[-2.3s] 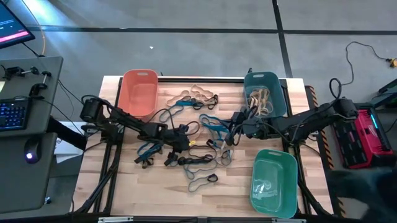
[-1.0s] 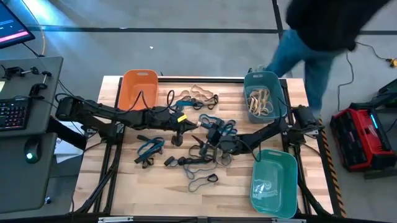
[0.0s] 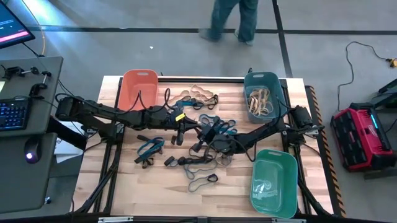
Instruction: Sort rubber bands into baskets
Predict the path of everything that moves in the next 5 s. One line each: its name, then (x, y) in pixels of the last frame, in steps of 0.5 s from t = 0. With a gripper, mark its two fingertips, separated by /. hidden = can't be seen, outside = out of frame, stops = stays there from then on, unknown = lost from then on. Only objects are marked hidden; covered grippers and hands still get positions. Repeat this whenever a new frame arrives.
tan rubber band: (200, 126) (208, 120) (215, 113) (240, 93) (252, 95) (255, 103) (257, 105) stops
robot's left gripper: (199, 124)/(199, 125) (196, 122)/(196, 127) (193, 122)/(193, 128) (193, 123)/(193, 129) (193, 124)/(193, 130) (193, 126)/(193, 132) (193, 126)/(193, 132) (193, 126)/(193, 132) (193, 126)/(193, 132) (189, 127)/(189, 131) (189, 129)/(189, 132)
robot's right gripper: (192, 125)/(193, 124) (194, 125)/(194, 125) (205, 114)/(205, 114) (240, 90)/(240, 90) (255, 89)/(255, 89) (260, 93)/(260, 93) (258, 97)/(260, 96) (260, 98)/(265, 95) (233, 96)/(235, 95) (212, 103)/(213, 101) (204, 104)/(207, 99)

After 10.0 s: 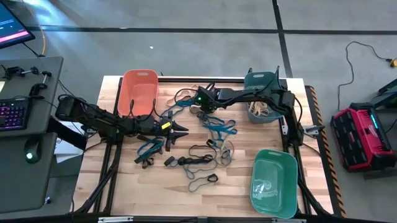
tan rubber band: (199, 96) (199, 96) (199, 96) hidden hidden (201, 97) (219, 98) (246, 100) (253, 105) (257, 106) (257, 107)
robot's right gripper: (203, 108)/(205, 105) (204, 106)/(204, 106) (202, 105)/(202, 105) (196, 101)/(196, 101) (194, 97)/(194, 97) (203, 100)/(203, 100) (229, 89)/(229, 89) (261, 83)/(261, 83) (261, 99)/(261, 99) (261, 97)/(261, 97) (259, 91)/(265, 90)

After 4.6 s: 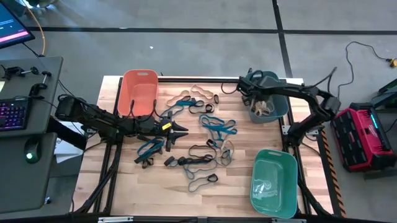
tan rubber band: (202, 92) (202, 92) (202, 92) (202, 92) (202, 92) (202, 92) (202, 92) (202, 92) (205, 90) (218, 82) (237, 85)
robot's left gripper: (189, 131)/(189, 134) (189, 131)/(189, 134) (189, 131)/(188, 133) (189, 130)/(189, 130) (189, 130)/(189, 130) (189, 130)/(189, 130) (189, 130)/(189, 131) (189, 130)/(189, 130) (189, 130)/(189, 130) (193, 125)/(193, 125) (196, 120)/(196, 120)
robot's right gripper: (260, 95)/(260, 95) (259, 92)/(265, 89) (224, 90)/(225, 89) (212, 97)/(213, 96) (211, 98)/(216, 93) (209, 93)/(215, 89) (207, 93)/(212, 89) (210, 96)/(212, 94) (209, 89)/(210, 89) (222, 74)/(222, 74) (250, 75)/(250, 75)

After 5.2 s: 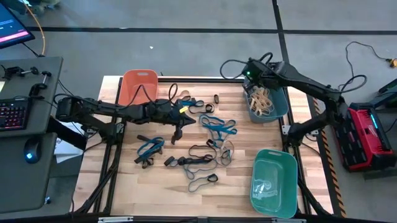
tan rubber band: (247, 88) (252, 101) (255, 103) (256, 103) (256, 102) (256, 102) (255, 99) stops
robot's left gripper: (196, 122)/(196, 122) (195, 136)/(195, 136) (197, 144)/(197, 144) (198, 142)/(198, 142) (198, 142)/(198, 142) (198, 142)/(198, 142) (198, 141)/(198, 141) (198, 140)/(198, 140) (193, 122)/(193, 122) (184, 108)/(184, 108) (179, 100)/(179, 100)
robot's right gripper: (259, 78)/(259, 78) (264, 96)/(264, 96) (262, 98)/(262, 98) (266, 98)/(266, 97) (249, 97)/(250, 96) (253, 94)/(253, 94) (260, 91)/(260, 91) (251, 96)/(251, 96) (261, 87)/(261, 87) (253, 87)/(253, 87) (241, 106)/(241, 106)

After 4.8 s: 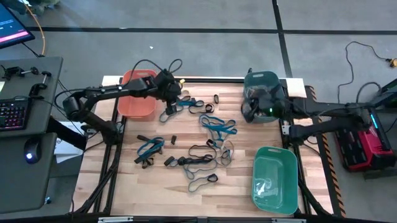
tan rubber band: (178, 98) (178, 98) (178, 98) (179, 97) (185, 95) (201, 90) (218, 89) (234, 94) (235, 95) (237, 96) (242, 93)
robot's left gripper: (180, 101)/(180, 101) (180, 96)/(180, 97) (178, 93)/(178, 97) (177, 95)/(178, 97) (177, 86)/(177, 86) (190, 85)/(190, 85) (218, 86)/(218, 86) (231, 91)/(231, 91) (231, 91)/(231, 91) (231, 91)/(231, 93) (231, 89)/(230, 96)
robot's right gripper: (245, 99)/(245, 99) (239, 114)/(239, 114) (236, 120)/(236, 120) (235, 121)/(235, 121) (235, 120)/(235, 120) (241, 113)/(241, 113) (241, 114)/(243, 111) (241, 106)/(246, 101) (232, 104)/(236, 98) (233, 99)/(233, 99) (242, 92)/(242, 92)

